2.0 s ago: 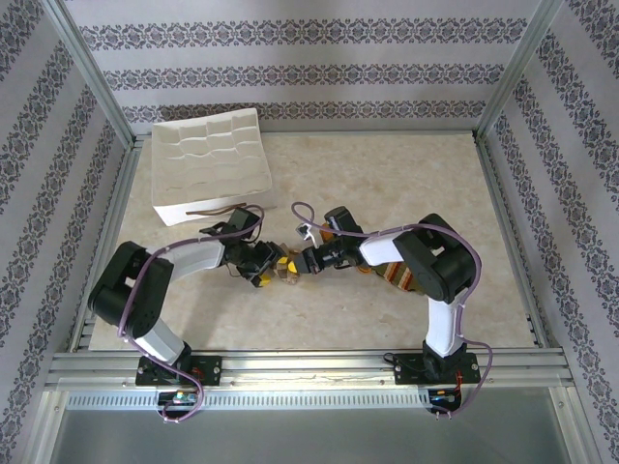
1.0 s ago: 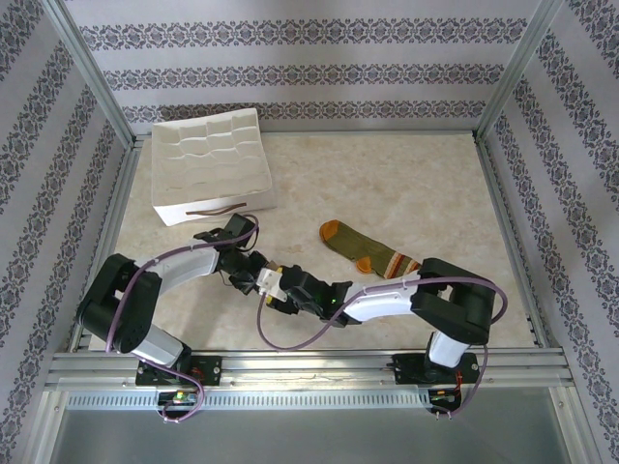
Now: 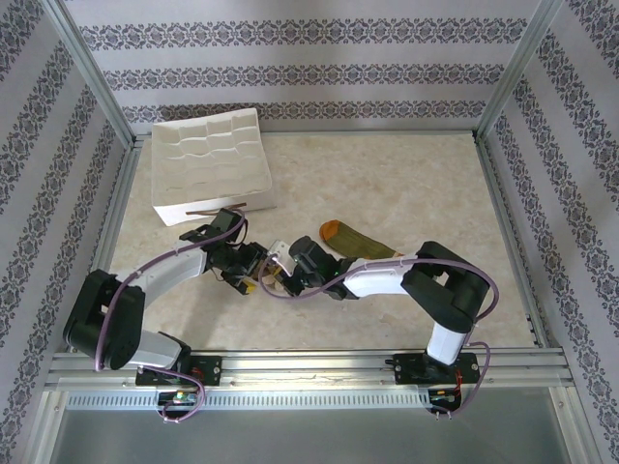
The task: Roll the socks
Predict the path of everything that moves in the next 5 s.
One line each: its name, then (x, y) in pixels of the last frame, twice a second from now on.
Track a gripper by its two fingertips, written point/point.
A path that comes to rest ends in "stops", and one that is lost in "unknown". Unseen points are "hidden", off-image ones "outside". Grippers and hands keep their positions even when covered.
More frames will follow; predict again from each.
brown argyle sock: (270, 276) (271, 279) (269, 277) (265, 273) (271, 269) (259, 270) (263, 270) (266, 272) (268, 276) (262, 276) (262, 274)
robot's left gripper: (256, 285)/(270, 263) (259, 288)/(271, 269) (264, 280)/(266, 277) (262, 276)/(265, 272) (262, 276)/(265, 272) (260, 275)/(264, 271) (257, 277)/(268, 263) (258, 277)/(265, 267) (261, 279)/(263, 275) (260, 280)/(264, 276) (261, 281)/(271, 266)
robot's right gripper: (279, 275)/(279, 275) (276, 275)/(276, 275) (280, 298)/(289, 281) (267, 287)/(276, 270) (276, 286)/(288, 262) (263, 276)/(268, 266) (267, 271)/(268, 270) (265, 273)/(266, 272) (271, 301)/(280, 278) (266, 288)/(271, 275) (269, 281)/(271, 279)

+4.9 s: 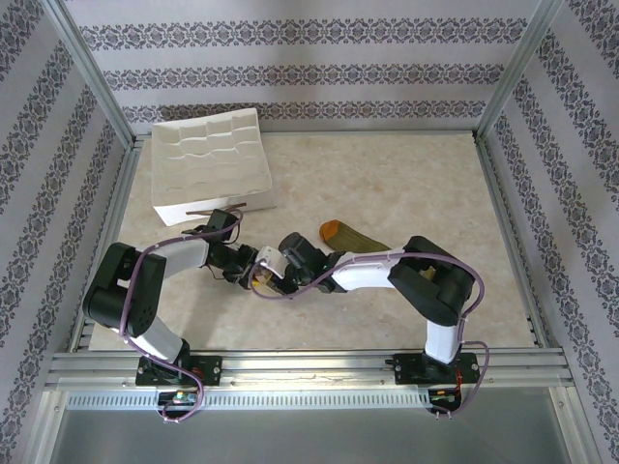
brown argyle sock: (261, 275) (266, 272) (269, 271) (263, 224) (254, 182) (251, 182) (255, 185) stops
robot's left gripper: (261, 281)/(269, 269) (262, 281)/(273, 265) (268, 274)/(269, 271) (262, 227)/(265, 223) (240, 165)/(243, 161) (241, 181)/(245, 178) (250, 177)/(254, 175) (245, 183)/(262, 179) (243, 181)/(258, 177) (329, 234)/(337, 231) (338, 242)/(346, 238)
robot's right gripper: (269, 281)/(270, 279) (269, 280)/(270, 279) (271, 281)/(272, 280) (297, 222)/(312, 210) (327, 196)/(348, 183) (333, 192)/(355, 178) (330, 193)/(351, 178) (330, 195)/(351, 180) (332, 197)/(353, 182) (394, 219)/(413, 223) (381, 255)/(397, 265)

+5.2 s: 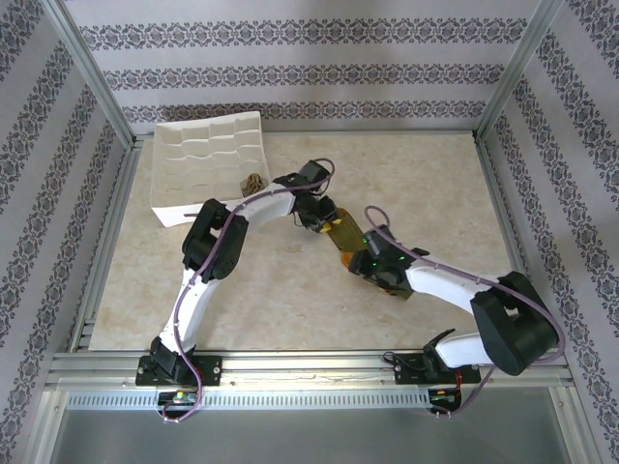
green sock with orange toe: (366, 255) (345, 257) (339, 256) (318, 256) (317, 254) (317, 254) (317, 254) (317, 254) (318, 250) stops
robot's left gripper: (329, 227)/(336, 222) (323, 213)/(335, 206) (297, 245)/(309, 236) (285, 264)/(297, 255) (275, 234)/(290, 231) (274, 220)/(288, 219) (276, 229)/(289, 226) (281, 266)/(289, 260) (283, 270)/(291, 263) (277, 272)/(285, 266) (277, 283)/(285, 277)
robot's right gripper: (355, 267)/(372, 275) (319, 253)/(338, 257) (344, 266)/(363, 269) (308, 267)/(326, 269) (310, 293)/(326, 278) (305, 301)/(318, 279) (312, 306)/(323, 284) (306, 311)/(313, 288) (306, 292)/(306, 291) (306, 292)/(306, 292) (297, 293)/(298, 293)

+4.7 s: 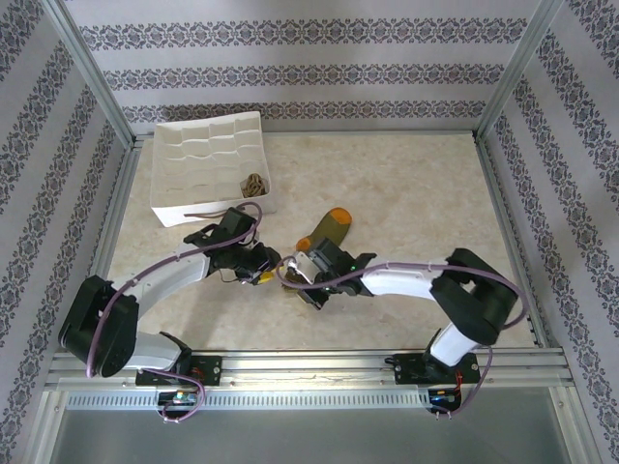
robot's left gripper: (273, 275)/(282, 268) (284, 288)/(290, 281) (289, 286)/(294, 280) (290, 283)/(295, 278) (290, 282)/(295, 278) (289, 281)/(294, 275) (276, 283)/(285, 271) (283, 278)/(290, 269) (286, 273)/(292, 265) (285, 273)/(292, 264) (274, 271)/(281, 262)
robot's right gripper: (301, 294)/(301, 293) (298, 292)/(298, 292) (298, 292)/(298, 292) (304, 287)/(311, 279) (304, 293)/(309, 279) (298, 275)/(300, 271) (291, 272)/(292, 272) (300, 285)/(311, 270) (292, 287)/(304, 272) (296, 276)/(302, 269) (295, 276)/(301, 270)

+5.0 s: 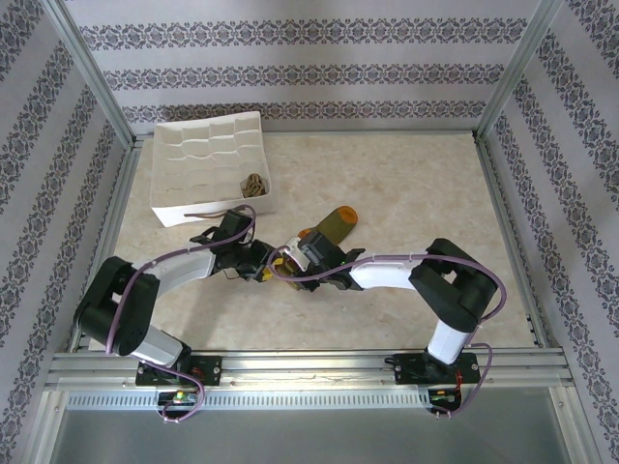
green sock with orange toe: (317, 246) (316, 246) (318, 246) (287, 255) stops
robot's left gripper: (274, 271)/(281, 262) (276, 273)/(284, 264) (283, 267)/(283, 267) (267, 295)/(267, 295) (267, 298)/(267, 298) (265, 297)/(265, 297) (264, 296)/(264, 295) (258, 295)/(265, 273) (262, 290)/(269, 275) (270, 286)/(270, 286) (267, 294)/(268, 293)
robot's right gripper: (296, 276)/(301, 270) (296, 276)/(302, 270) (295, 275)/(301, 270) (285, 289)/(290, 276) (288, 316)/(289, 296) (287, 304)/(287, 295) (287, 295)/(287, 295) (285, 293)/(285, 293) (287, 290)/(287, 290) (287, 290)/(288, 290) (294, 309)/(298, 288)

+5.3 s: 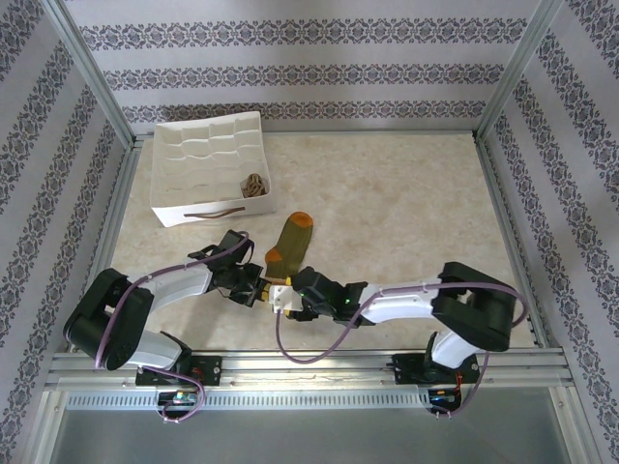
robot's left gripper: (269, 294)/(269, 293) (269, 293)/(269, 292) (257, 299)/(267, 276) (265, 293)/(272, 281) (270, 294)/(271, 291) (271, 293)/(272, 291) (269, 291)/(270, 289) (252, 298)/(264, 277) (254, 293)/(264, 273) (265, 284)/(270, 273) (267, 288)/(268, 287)
robot's right gripper: (287, 304)/(289, 285) (286, 292)/(286, 292) (283, 293)/(283, 293) (283, 294)/(283, 293) (287, 301)/(289, 293) (283, 308)/(283, 291) (282, 292)/(282, 286) (280, 286)/(280, 286) (279, 282)/(279, 282) (278, 282)/(278, 282) (286, 301)/(291, 286)

